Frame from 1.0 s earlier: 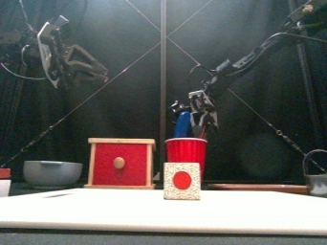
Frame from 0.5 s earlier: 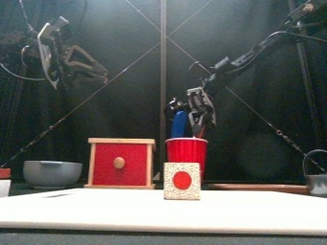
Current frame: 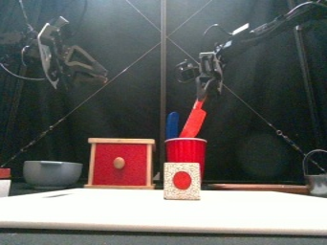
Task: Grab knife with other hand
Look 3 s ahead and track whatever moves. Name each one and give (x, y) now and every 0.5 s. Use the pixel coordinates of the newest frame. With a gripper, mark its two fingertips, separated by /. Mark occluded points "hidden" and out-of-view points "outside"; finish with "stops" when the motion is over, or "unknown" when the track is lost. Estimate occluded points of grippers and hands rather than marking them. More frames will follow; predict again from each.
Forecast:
red plastic knife: (195, 118) (204, 98) (208, 89) (198, 95) (181, 105) (177, 104) (175, 105)
left gripper: (107, 72)/(107, 81) (108, 69)/(108, 79) (109, 62)/(109, 80) (122, 72)/(122, 93) (134, 99)/(133, 116) (143, 107)/(140, 121) (146, 111)/(143, 122)
right gripper: (199, 101)/(203, 100) (214, 80)/(218, 81) (230, 72)/(233, 75) (225, 80)/(228, 85) (212, 88)/(215, 92) (208, 87)/(211, 91) (206, 87)/(209, 92)

